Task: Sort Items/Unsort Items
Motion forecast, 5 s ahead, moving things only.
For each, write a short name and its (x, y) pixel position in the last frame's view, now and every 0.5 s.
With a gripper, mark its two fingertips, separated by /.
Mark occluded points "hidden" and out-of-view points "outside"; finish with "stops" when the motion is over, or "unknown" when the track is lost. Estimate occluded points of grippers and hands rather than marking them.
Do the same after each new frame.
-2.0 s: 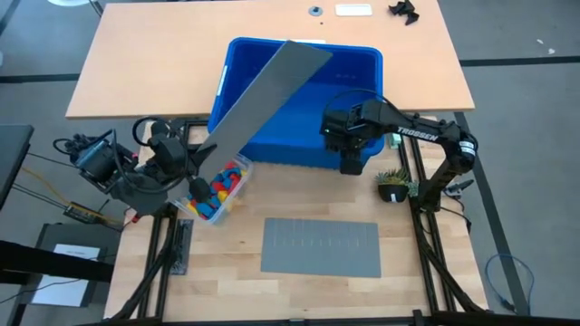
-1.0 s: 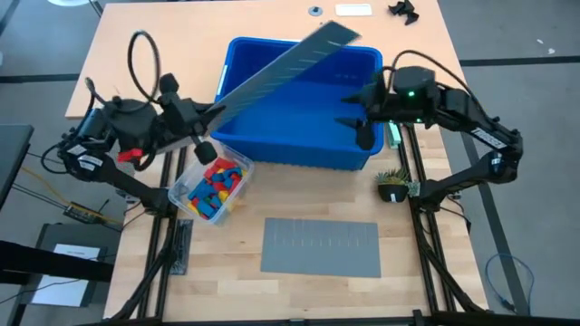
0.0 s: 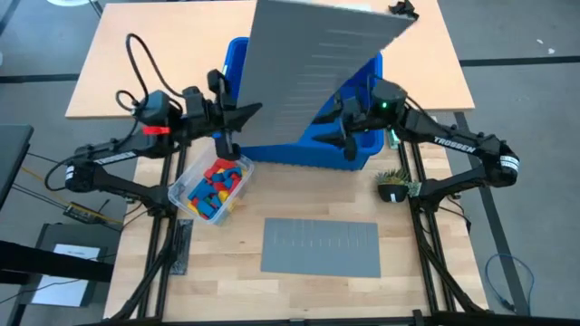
long gray slotted divider: (299, 72) (304, 71) (301, 69) (257, 76) (270, 72) (283, 81) (289, 96) (290, 94) (290, 98) (290, 99) (292, 89)
robot's left gripper: (259, 100)/(260, 101) (267, 104)/(267, 105) (272, 98)/(273, 101) (259, 94)/(263, 101) (230, 86)/(235, 95) (197, 75)/(202, 85) (223, 82)/(227, 92) (214, 71)/(219, 82) (195, 73)/(200, 83) (206, 84)/(209, 93) (214, 88)/(214, 89)
robot's right gripper: (311, 137)/(308, 123) (306, 139)/(305, 126) (306, 127)/(306, 127) (316, 116)/(316, 116) (337, 98)/(337, 98) (350, 96)/(350, 96) (350, 99)/(350, 99) (350, 99)/(350, 99) (350, 100)/(350, 100) (349, 100)/(349, 100) (354, 91)/(354, 90)

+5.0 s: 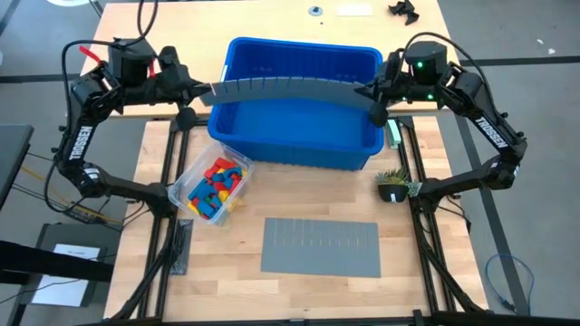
long gray slotted divider: (292, 89) (294, 88) (295, 81) (297, 84) (298, 86) (298, 86) (299, 90) (299, 94) stops
blue plastic bin: (298, 103) (298, 103) (298, 103) (299, 102) (300, 102) (300, 102) (301, 105) (302, 109) (303, 112) (305, 117) (306, 121)
clear tub of colorful blocks: (211, 185) (211, 185) (211, 185) (210, 185) (210, 186) (210, 187) (209, 191) (207, 197) (206, 203) (205, 210) (206, 215)
robot's left gripper: (214, 88)/(214, 89) (221, 83)/(221, 84) (221, 75)/(221, 76) (223, 76)/(224, 77) (226, 77)/(227, 78) (226, 77)/(227, 78) (224, 91)/(224, 92) (227, 89)/(228, 90) (228, 96)/(229, 96) (232, 92)/(233, 92) (236, 104)/(236, 104)

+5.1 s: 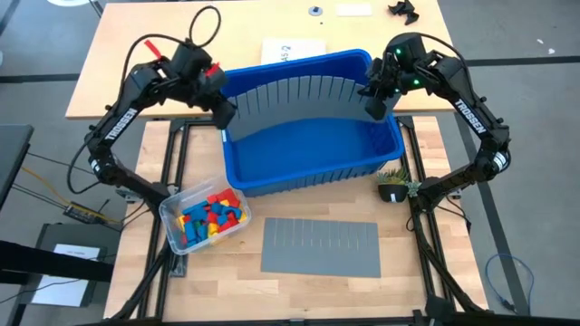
long gray slotted divider: (303, 98) (303, 104) (302, 106) (301, 107) (300, 108) (300, 108) (301, 106) (302, 111) (303, 116) (304, 118) (305, 121)
robot's left gripper: (237, 109)/(238, 110) (233, 116)/(233, 117) (230, 118)/(230, 119) (230, 119)/(230, 119) (230, 119)/(230, 119) (230, 119)/(231, 119) (231, 119)/(231, 120) (232, 120)/(232, 121) (231, 122)/(231, 123) (233, 130)/(234, 131) (237, 132)/(237, 134)
robot's right gripper: (356, 94)/(356, 93) (356, 98)/(356, 97) (355, 100)/(355, 99) (354, 97)/(354, 97) (358, 99)/(358, 98) (359, 100)/(359, 100) (359, 94)/(359, 94) (361, 98)/(361, 97) (359, 106)/(359, 106) (358, 111)/(358, 111) (355, 115)/(356, 113)

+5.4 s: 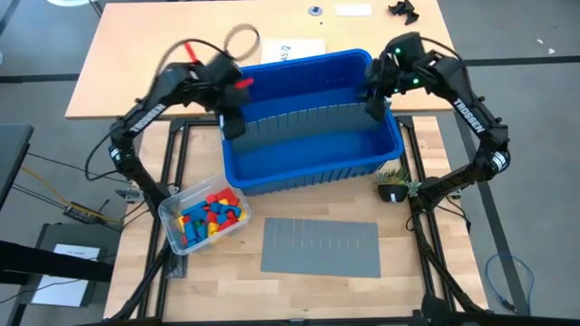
long gray slotted divider: (305, 122) (306, 127) (306, 132) (306, 134) (309, 134) (309, 134) (309, 134) (309, 134) (309, 132) stops
robot's left gripper: (243, 110)/(245, 117) (280, 100)/(283, 107) (279, 125)/(280, 128) (282, 116)/(283, 118) (279, 167)/(279, 170) (248, 172)/(249, 175) (214, 176)/(216, 179) (208, 172)/(215, 181) (208, 170)/(216, 180) (207, 171)/(216, 180) (200, 179)/(208, 188)
robot's right gripper: (353, 98)/(355, 89) (326, 97)/(326, 93) (323, 115)/(323, 115) (327, 110)/(327, 110) (349, 174)/(349, 174) (342, 194)/(342, 194) (332, 190)/(332, 190) (325, 174)/(323, 163) (328, 163)/(327, 158) (331, 154)/(332, 149) (331, 156)/(331, 151)

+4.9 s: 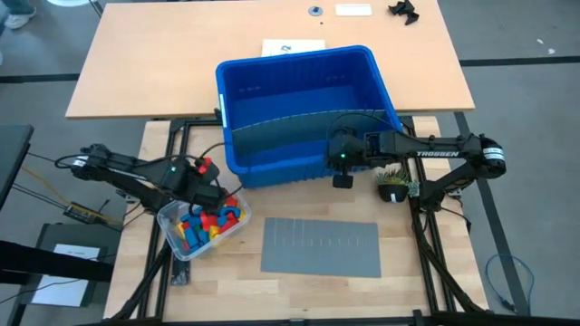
clear tub of colorful blocks: (204, 219) (204, 219) (205, 218) (215, 223) (212, 222) (207, 218) (206, 215) (211, 204) (214, 202) stops
robot's left gripper: (202, 179)/(210, 188) (199, 182)/(205, 192) (199, 189)/(203, 195) (207, 199)/(208, 200) (193, 207)/(195, 208) (181, 205)/(183, 206) (184, 202)/(186, 202) (188, 192)/(191, 192) (191, 191)/(202, 196) (235, 189)/(241, 201) (239, 219)/(241, 232)
robot's right gripper: (331, 155)/(332, 150) (328, 163)/(329, 150) (328, 164)/(329, 152) (331, 165)/(332, 155) (332, 164)/(332, 154) (331, 164)/(332, 154) (331, 164)/(332, 154) (333, 158)/(335, 149) (332, 160)/(334, 148) (327, 160)/(329, 145) (326, 166)/(327, 153)

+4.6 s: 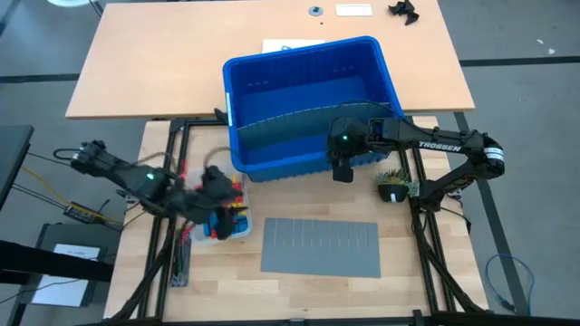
long gray slotted divider: (315, 122) (315, 123) (314, 124) (305, 132) stops
blue plastic bin: (313, 110) (312, 111) (311, 111) (302, 119) stops
clear tub of colorful blocks: (217, 203) (216, 203) (216, 204) (205, 196) (200, 184) (199, 178) stops
robot's left gripper: (245, 195)/(249, 209) (238, 222)/(240, 234) (237, 233)/(239, 245) (222, 231)/(222, 233) (209, 207)/(209, 211) (206, 203)/(209, 211) (235, 188)/(240, 201) (256, 170)/(260, 181) (246, 164)/(250, 174) stops
robot's right gripper: (326, 163)/(327, 148) (326, 167)/(327, 153) (326, 167)/(327, 154) (326, 171)/(325, 157) (325, 171)/(324, 157) (322, 170)/(322, 155) (342, 177)/(342, 161) (352, 171)/(352, 157) (351, 176)/(351, 171) (355, 181)/(358, 166) (379, 198)/(386, 184)

